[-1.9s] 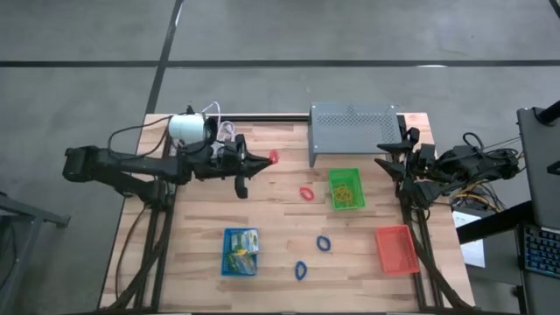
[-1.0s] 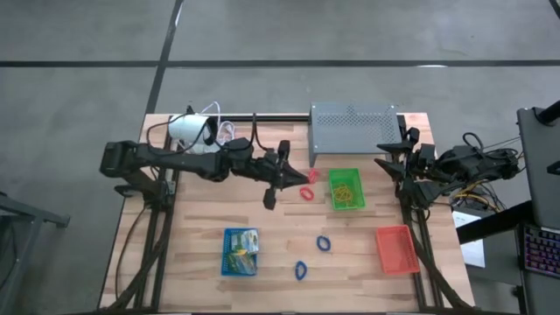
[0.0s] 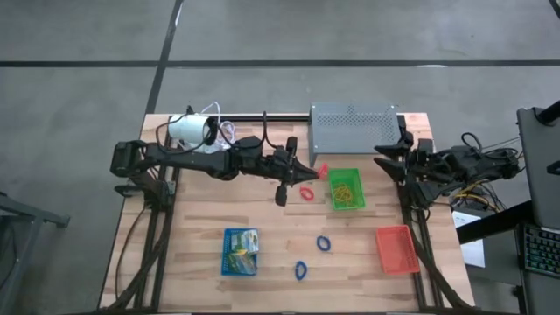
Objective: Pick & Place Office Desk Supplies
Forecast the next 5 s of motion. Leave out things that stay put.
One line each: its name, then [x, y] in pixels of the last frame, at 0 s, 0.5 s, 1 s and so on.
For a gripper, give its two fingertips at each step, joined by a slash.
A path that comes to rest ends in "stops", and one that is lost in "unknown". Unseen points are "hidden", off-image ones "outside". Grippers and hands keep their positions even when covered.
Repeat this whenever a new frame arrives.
robot's right gripper: [374, 159]/[374, 148] [358, 162]/[361, 151] [347, 167]/[350, 155] [335, 169]/[339, 157] [324, 169]/[328, 158] [319, 174]/[322, 163] [318, 166]/[323, 154] [312, 167]/[317, 155] [314, 164]/[316, 158] stops

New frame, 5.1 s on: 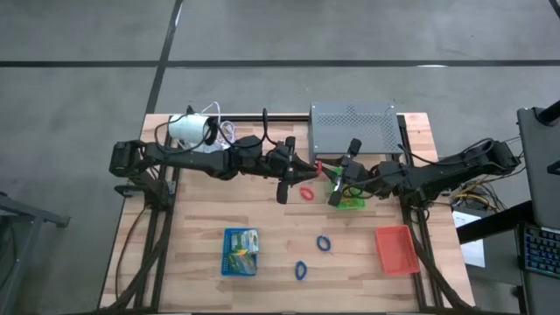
red hair tie: [319, 168] [319, 168] [319, 168] [318, 168] [318, 168] [319, 167] [325, 163] [344, 166] [372, 175] [388, 200] hidden
robot's left gripper: [318, 170]/[318, 175] [318, 169]/[318, 175] [318, 170]/[318, 176] [317, 169]/[317, 175] [317, 169]/[317, 175] [317, 172]/[317, 177] [313, 180]/[313, 186] [309, 174]/[309, 179] [302, 155]/[303, 161] stops
robot's right gripper: [315, 162]/[316, 160] [315, 162]/[316, 160] [315, 162]/[316, 160] [315, 162]/[315, 160] [315, 162]/[315, 161] [315, 163]/[315, 161] [321, 157]/[321, 155] [338, 155]/[338, 154] [370, 173]/[371, 172] [393, 205]/[394, 204] [409, 226]/[410, 225]

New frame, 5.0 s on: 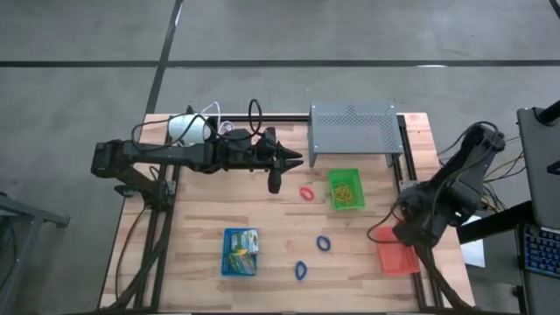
robot's left gripper: [302, 155]/[303, 161] [302, 155]/[303, 161] [302, 155]/[303, 161] [302, 155]/[303, 161] [302, 155]/[303, 161] [302, 155]/[303, 161] [302, 155]/[303, 161] [302, 156]/[303, 162] [300, 153]/[301, 158] [293, 138]/[294, 144] [292, 142]/[293, 147]
robot's right gripper: [409, 226]/[410, 225] [403, 243]/[404, 242] [400, 242]/[400, 241] [395, 247]/[396, 246] [392, 251]/[399, 245] [403, 262]/[409, 255] [387, 251]/[390, 246] [363, 205]/[365, 200] [339, 193]/[342, 187] [322, 204]/[322, 196] [311, 204]/[310, 199]

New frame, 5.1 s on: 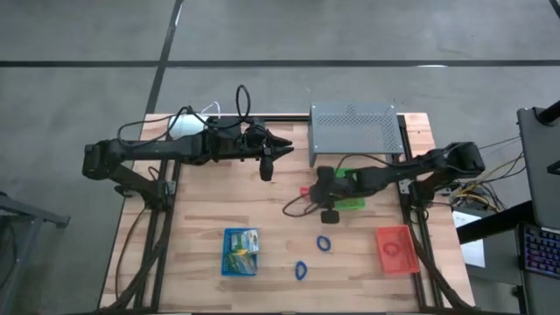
red hair tie: [306, 193] [306, 193] [306, 193] [307, 195] [307, 195] [298, 191] [304, 184] [348, 178] [377, 187] hidden hidden
robot's right gripper: [311, 201]/[310, 196] [312, 205]/[311, 200] [309, 203]/[308, 198] [309, 207]/[309, 203] [309, 202]/[309, 202] [301, 198]/[301, 197] [311, 191]/[311, 191] [354, 185]/[354, 185] [390, 191]/[391, 191] [399, 219]/[399, 219] [396, 243]/[396, 242]

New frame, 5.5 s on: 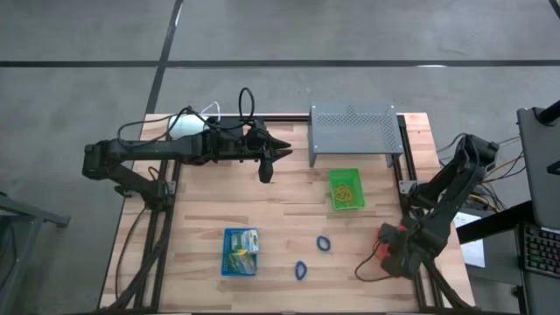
robot's left gripper: [290, 145]/[292, 151] [290, 145]/[292, 151] [290, 145]/[292, 151] [290, 145]/[292, 151] [290, 145]/[292, 151] [290, 145]/[292, 151] [290, 146]/[291, 151] [275, 147]/[275, 153] [252, 153]/[252, 160] [232, 163]/[233, 169] [221, 170]/[222, 176]
robot's right gripper: [392, 250]/[392, 250] [388, 255]/[388, 254] [390, 255]/[390, 255] [389, 258]/[391, 252] [395, 264]/[398, 257] [395, 259]/[397, 255] [366, 231]/[368, 228] [340, 229]/[343, 227] [332, 232]/[334, 231] [326, 238]/[329, 236] [329, 242]/[332, 241]

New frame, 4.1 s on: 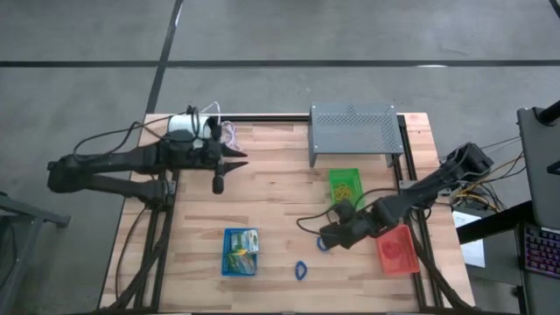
blue hair tie: [323, 243] hidden hidden hidden hidden hidden hidden hidden hidden hidden [346, 238]
robot's left gripper: [248, 155]/[248, 162] [228, 165]/[229, 171] [221, 170]/[221, 176] [221, 173]/[221, 178] [221, 172]/[221, 178] [221, 172]/[221, 178] [221, 172]/[221, 178] [221, 172]/[221, 178] [221, 173]/[221, 178] [221, 174]/[221, 180] [219, 179]/[220, 185]
robot's right gripper: [329, 233]/[331, 232] [325, 239]/[328, 238] [329, 242]/[332, 241] [330, 241]/[333, 240] [327, 243]/[330, 242] [329, 242]/[331, 241] [327, 244]/[329, 243] [330, 245]/[331, 244] [328, 247]/[329, 247] [334, 244]/[334, 244] [367, 232]/[367, 231]

